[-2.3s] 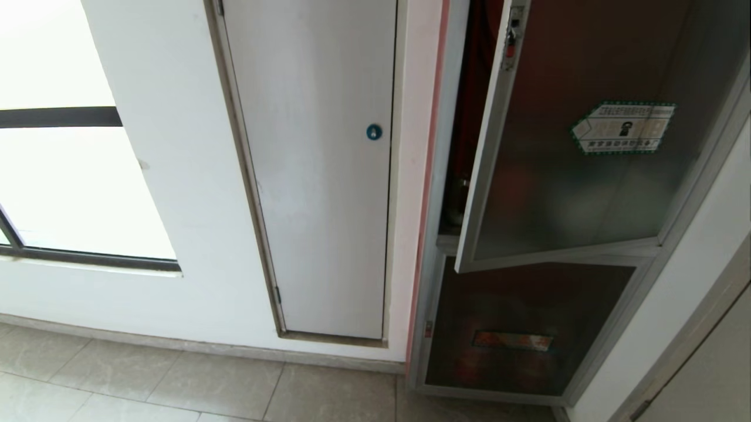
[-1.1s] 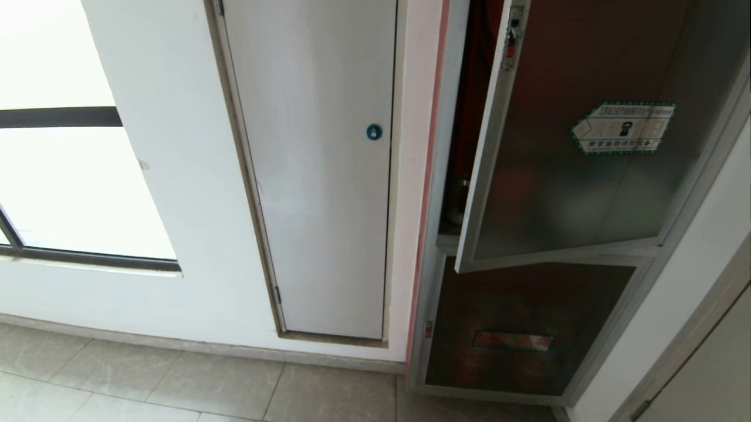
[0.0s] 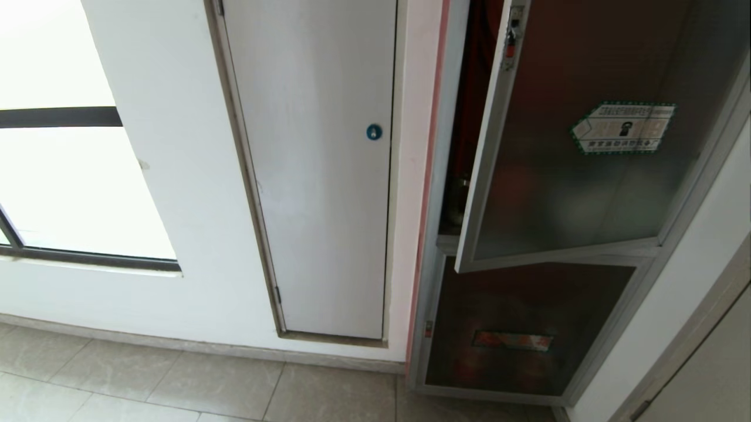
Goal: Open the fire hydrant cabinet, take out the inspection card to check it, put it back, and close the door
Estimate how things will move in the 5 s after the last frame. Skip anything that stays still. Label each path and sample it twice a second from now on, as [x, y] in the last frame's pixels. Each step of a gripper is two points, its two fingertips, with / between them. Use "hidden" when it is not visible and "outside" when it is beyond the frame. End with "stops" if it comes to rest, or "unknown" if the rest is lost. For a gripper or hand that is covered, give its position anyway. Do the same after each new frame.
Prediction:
metal-framed frosted glass cabinet door: [602, 124] [602, 124] [626, 136] [654, 157] [683, 229] [709, 293] [719, 316] stops

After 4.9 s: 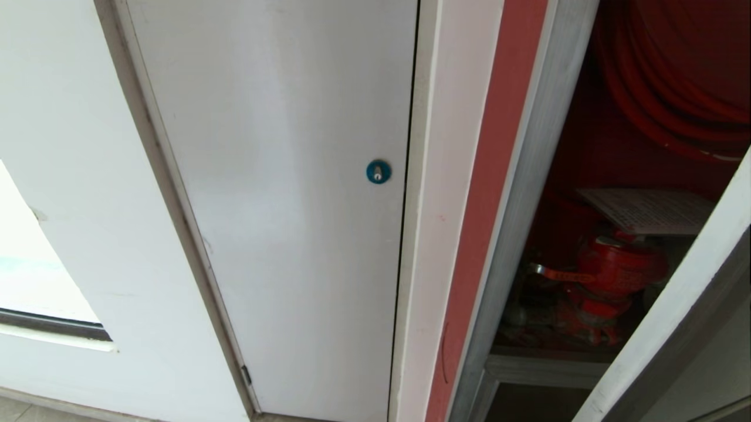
metal-framed frosted glass cabinet door: [719, 316] [719, 316] [719, 316] [716, 309] [709, 285] [694, 234] [679, 202] [667, 190] [660, 185] stops
black gripper with white tips: outside outside outside outside [678, 305]/[675, 315] [637, 275]/[634, 283] [602, 253]/[601, 260] [581, 239]/[580, 246] [569, 231]/[568, 238] [562, 226]/[561, 233] [579, 230]/[577, 237]

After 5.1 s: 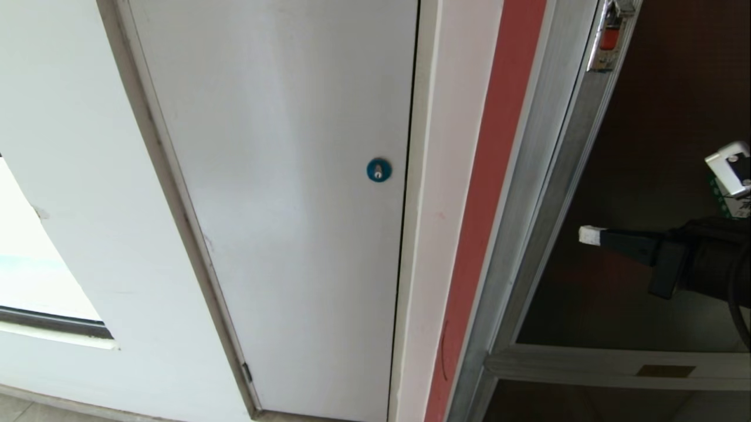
black gripper with white tips: [582, 231]/[581, 238] [610, 188]/[607, 197] outside outside outside [616, 0]/[615, 0] [611, 9]/[609, 14] [611, 20]/[609, 30] [606, 24]/[603, 34] [604, 27]/[602, 36] [666, 39]/[662, 51]

